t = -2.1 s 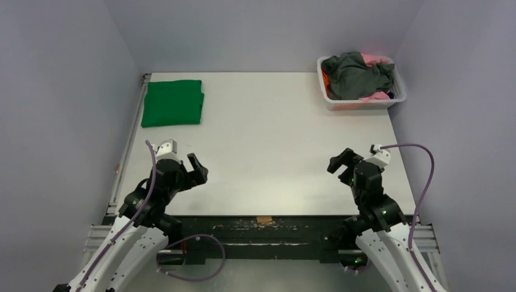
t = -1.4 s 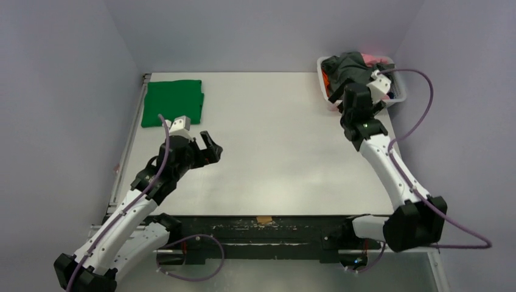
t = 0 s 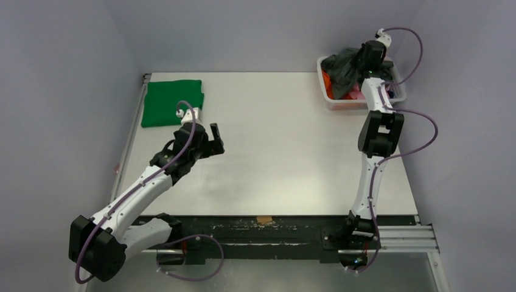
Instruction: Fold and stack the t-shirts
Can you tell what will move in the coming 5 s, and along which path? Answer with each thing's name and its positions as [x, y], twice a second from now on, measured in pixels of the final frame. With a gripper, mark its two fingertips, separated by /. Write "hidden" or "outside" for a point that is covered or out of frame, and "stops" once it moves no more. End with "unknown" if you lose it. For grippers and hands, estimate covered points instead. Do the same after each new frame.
dark grey t-shirt: [352, 72] [342, 43] [297, 67] [260, 140] [264, 177] [265, 176] [265, 173] [260, 164] [247, 150] [254, 155] [263, 155]
robot's left gripper: [199, 147]/[222, 142] [195, 143]/[218, 138] [192, 150]/[214, 145] [192, 164]/[212, 158] [205, 184]/[224, 178] [219, 175]/[230, 171] [231, 172]/[231, 172] [219, 148]/[219, 148] [158, 128]/[158, 128] [189, 110]/[189, 110] [209, 139]/[209, 139]
robot's right gripper: [355, 54]/[355, 54] outside [293, 51]/[293, 51] [289, 132]/[304, 129] [280, 159]/[296, 155] [282, 177]/[296, 173] [290, 169]/[293, 169] [300, 149]/[300, 149] [336, 126]/[336, 126] [316, 127]/[316, 127] [305, 129]/[320, 132]

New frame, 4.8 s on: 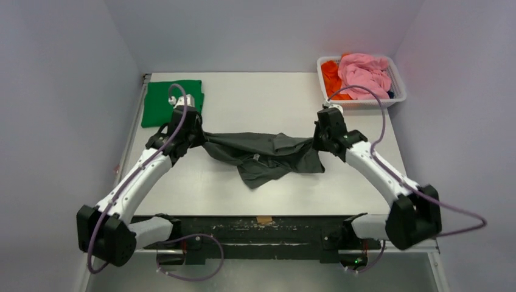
dark grey t-shirt: [264, 156] [263, 154] [262, 153] [263, 146] [256, 144] [256, 153] [260, 161] [259, 161] [256, 157] [249, 142] [243, 112]
robot's left gripper: [204, 136]/[204, 136] [211, 136]/[211, 136] [213, 137]/[213, 137] [205, 127]/[205, 127] [176, 107]/[176, 107] [200, 139]/[200, 139] [200, 141]/[200, 141] [200, 141]/[200, 141] [197, 141]/[197, 141] [174, 114]/[174, 114] [172, 51]/[172, 51]
robot's right gripper: [315, 143]/[315, 143] [312, 136]/[330, 141] [310, 150]/[317, 153] [324, 134]/[324, 134] [342, 111]/[342, 111] [318, 155]/[328, 159] [314, 161]/[325, 166] [316, 163]/[320, 165] [318, 150]/[318, 150] [344, 109]/[344, 109] [337, 62]/[337, 62]

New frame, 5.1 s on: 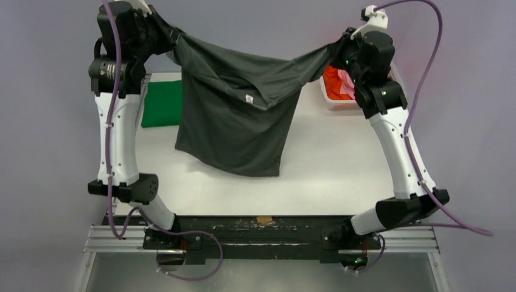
dark grey t-shirt: [241, 102] [259, 95] [256, 126] [254, 140] [255, 139] [266, 133] [270, 128] [269, 126] [262, 138] [258, 167] [257, 166]
robot's left gripper: [177, 30]/[177, 30] [176, 57]/[176, 57] [184, 173]/[201, 160] [205, 165]/[224, 156] [214, 180]/[232, 171] [233, 138]/[249, 126] [241, 108]/[258, 98] [222, 153]/[243, 147] [212, 164]/[234, 157] [204, 173]/[225, 165] [224, 165]/[243, 157]
robot's right gripper: [332, 45]/[332, 45] [355, 63]/[355, 63] [334, 163]/[347, 166] [305, 149]/[322, 152] [276, 138]/[291, 138] [280, 137]/[297, 137] [290, 118]/[307, 123] [280, 102]/[295, 108] [252, 164]/[269, 165] [245, 165]/[266, 164] [262, 153]/[280, 157]

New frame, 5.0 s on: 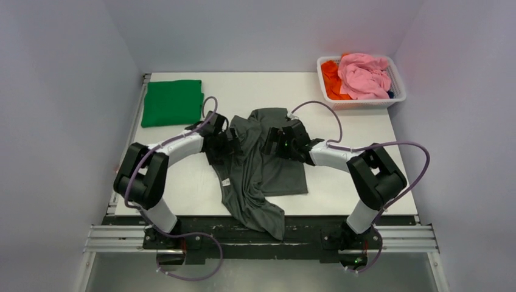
dark grey t-shirt: [257, 165] [269, 149] [268, 140] [268, 140] [269, 140] [271, 140] [271, 140] [271, 140] [268, 141] stops
robot's left gripper: [224, 163]/[243, 153] [235, 128]/[252, 119] [225, 104]/[239, 93] [212, 131]/[232, 124] [193, 189]/[213, 178] [193, 195]/[212, 184] [213, 201]/[231, 195] [239, 193]/[254, 191] [244, 187]/[244, 187] [201, 190]/[201, 190] [201, 190]/[201, 190]
robot's right gripper: [264, 151]/[282, 155] [296, 133]/[311, 142] [301, 133]/[318, 142] [310, 135]/[328, 143] [226, 181]/[241, 175] [238, 179]/[255, 175] [245, 169]/[263, 166] [300, 150]/[320, 158] [313, 154]/[333, 164] [327, 167]/[345, 179] [325, 174]/[330, 178]

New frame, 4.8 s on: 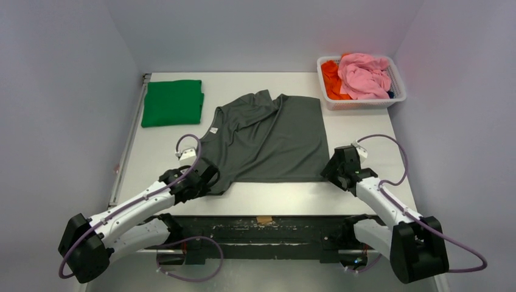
dark grey t-shirt: [264, 143] [263, 142] [255, 143] [240, 157] [261, 173] [254, 170] [253, 170] [253, 169] [257, 159] [262, 142] [262, 142]
robot's left gripper: [201, 189]/[201, 189] [200, 187]/[200, 187] [185, 151]/[185, 151] [104, 115]/[104, 115] [152, 88]/[152, 88] [213, 85]/[223, 87] [208, 94]/[230, 93] [220, 144]/[240, 140] [233, 128]/[252, 122] [237, 111]/[252, 100] [230, 114]/[248, 104]
robot's right gripper: [324, 174]/[334, 181] [325, 176]/[325, 176] [339, 141]/[339, 141] [385, 113]/[385, 113] [381, 104]/[381, 104] [333, 113]/[338, 115] [318, 113]/[336, 120] [296, 148]/[313, 152] [296, 119]/[312, 125] [293, 101]/[309, 106] [297, 115]/[313, 119]

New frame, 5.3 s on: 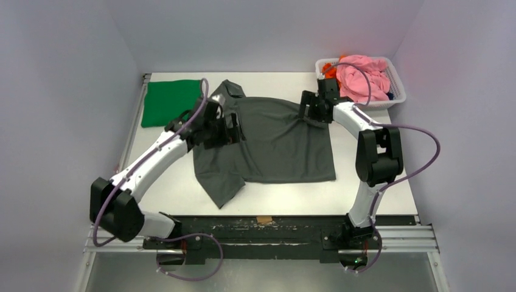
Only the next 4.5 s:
robot's left gripper: [224, 144]/[245, 139] [203, 204]/[220, 198] [223, 195]/[223, 195] [213, 207]/[213, 207] [215, 207]/[215, 207] [215, 206]/[215, 206] [211, 207]/[211, 207] [223, 183]/[223, 183] [221, 148]/[221, 148] [208, 132]/[225, 123]
robot's right gripper: [300, 115]/[317, 119] [305, 123]/[324, 129] [320, 150]/[337, 161] [326, 174]/[339, 184] [327, 176]/[335, 182] [332, 183]/[332, 183] [337, 188]/[337, 188] [335, 175]/[335, 175] [330, 147]/[330, 147] [327, 122]/[338, 131]

